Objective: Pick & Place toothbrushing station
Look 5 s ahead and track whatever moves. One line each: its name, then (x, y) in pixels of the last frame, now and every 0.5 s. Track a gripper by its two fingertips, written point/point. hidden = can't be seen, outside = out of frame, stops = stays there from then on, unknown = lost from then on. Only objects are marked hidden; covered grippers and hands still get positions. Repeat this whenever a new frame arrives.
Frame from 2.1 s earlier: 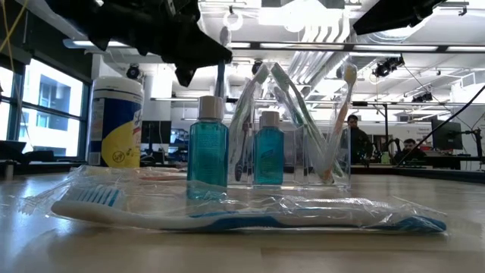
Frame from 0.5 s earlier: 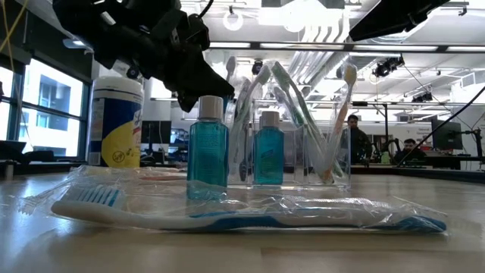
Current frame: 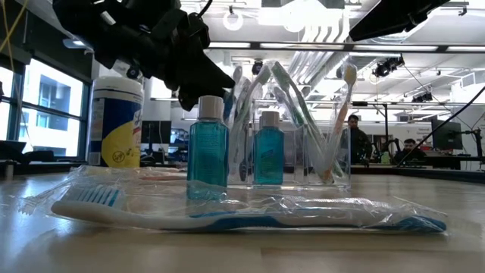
wrapped orange toothbrush: (142, 176) (142, 176) (142, 176) (142, 176) (142, 176) (142, 176) (141, 175) (138, 171) (126, 151) (154, 70) hidden
robot's left gripper: (233, 97)/(232, 84) (230, 96)/(230, 83) (221, 83)/(220, 74) (155, 86)/(152, 86) (122, 127)/(119, 128) (125, 151)/(129, 150) (107, 180)/(107, 182) (94, 184)/(94, 184) (89, 160)/(89, 160) (126, 76)/(126, 76) (167, 2)/(167, 2)
robot's right gripper: (350, 36)/(353, 39) (350, 36)/(353, 39) (351, 37)/(353, 39) (351, 37)/(353, 39) (351, 36)/(353, 39) (350, 35)/(353, 38) (350, 36)/(353, 39) (351, 36)/(353, 39) (349, 34)/(352, 38) (349, 33)/(352, 37) (347, 21)/(346, 29)

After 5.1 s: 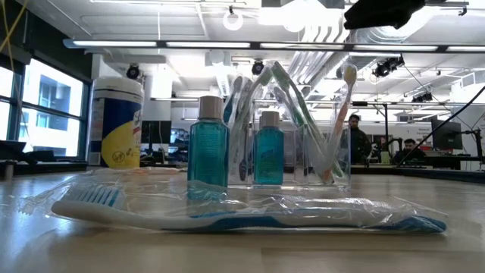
wrapped orange toothbrush: hidden hidden hidden hidden hidden hidden (343, 5) (335, 4) (356, 5) (365, 14) (359, 27)
robot's left gripper: outside outside outside outside outside outside outside outside outside (213, 12)/(210, 20) (195, 51)/(187, 46)
robot's right gripper: (345, 18)/(345, 26) outside outside outside outside outside outside outside outside outside outside

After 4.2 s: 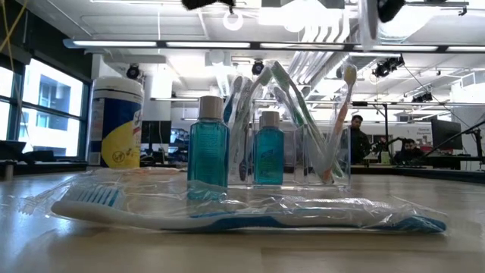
wrapped orange toothbrush: (368, 6) (362, 19) (357, 32) (347, 49) (333, 71) (318, 94) (311, 107) (311, 110) (319, 104) (326, 101) (329, 106)
robot's left gripper: outside (202, 29)/(195, 24) (190, 70)/(180, 67) (184, 86)/(174, 83) (182, 89)/(171, 86) (189, 82)/(180, 76) (188, 83)/(181, 76) (186, 82)/(177, 72) stops
robot's right gripper: outside outside outside/(364, 1) (333, 31)/(333, 32) (317, 67)/(316, 68) (301, 93)/(301, 94) (301, 98)/(300, 104) (305, 97)/(300, 111) (316, 93)/(311, 106) (321, 91)/(314, 107) (326, 105)/(320, 120)

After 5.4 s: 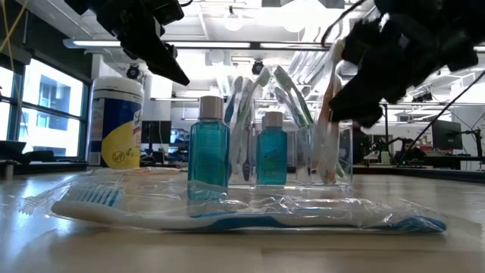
wrapped orange toothbrush: (327, 108) (331, 111) (334, 114) (338, 117) (341, 117) stops
robot's left gripper: (187, 81)/(178, 71) (187, 81)/(178, 72) (186, 81)/(177, 72) (186, 82)/(177, 72) (177, 70)/(160, 47) (158, 0)/outside (192, 61)/(169, 38) (205, 102)/(195, 81) (204, 126)/(196, 109) (211, 123)/(204, 104) (212, 128)/(207, 115)
robot's right gripper: (328, 106)/(323, 119) (354, 95)/(348, 109) (360, 67)/(353, 82) (371, 63)/(361, 80) (399, 15)/(379, 43) outside/(378, 24) outside/(375, 20) outside/(364, 15) outside/(358, 19) outside/(357, 17) outside/(357, 15)

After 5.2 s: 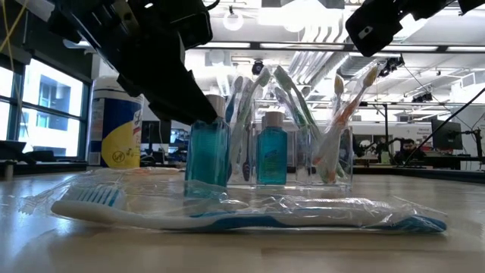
blue mouthwash bottle: (208, 147) (208, 147) (236, 107) (264, 67) (288, 38) (296, 33) (297, 30) (305, 15) stops
robot's left gripper: (210, 126)/(207, 119) (210, 126)/(207, 120) (247, 55)/(245, 48) (271, 41)/(272, 35) (290, 19)/(290, 10) (293, 20)/(294, 13) (293, 21)/(294, 14) (301, 0)/outside (301, 5)/outside (304, 3)/outside (282, 23)/(288, 9)
robot's right gripper: outside/(357, 15) outside/(358, 17) outside/(354, 2) outside/(313, 9) outside/(303, 13) (311, 4)/(302, 21) (310, 14)/(302, 31) (309, 3)/(299, 25) (305, 3)/(298, 14) (303, 9)/(301, 14) (307, 28)/(307, 31)

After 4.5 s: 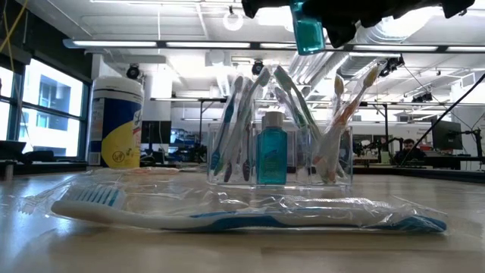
blue mouthwash bottle: (307, 17) (308, 15) (309, 12) (305, 32) (299, 47) (293, 48) (293, 59) (293, 70) (293, 81) (291, 88) (289, 95)
robot's left gripper: (304, 3)/outside (282, 23)/(288, 9) (214, 48)/(211, 47) (186, 58)/(181, 58) (165, 79)/(158, 72) (160, 66)/(146, 51) stops
robot's right gripper: (303, 9)/(301, 14) (307, 28)/(307, 31) (311, 20)/(313, 25) (305, 22)/(309, 27) (288, 37)/(293, 41) (291, 41)/(297, 44) (291, 62)/(297, 65) (289, 83)/(294, 85) (290, 72)/(296, 75) (290, 58)/(296, 61) (292, 76)/(298, 78)

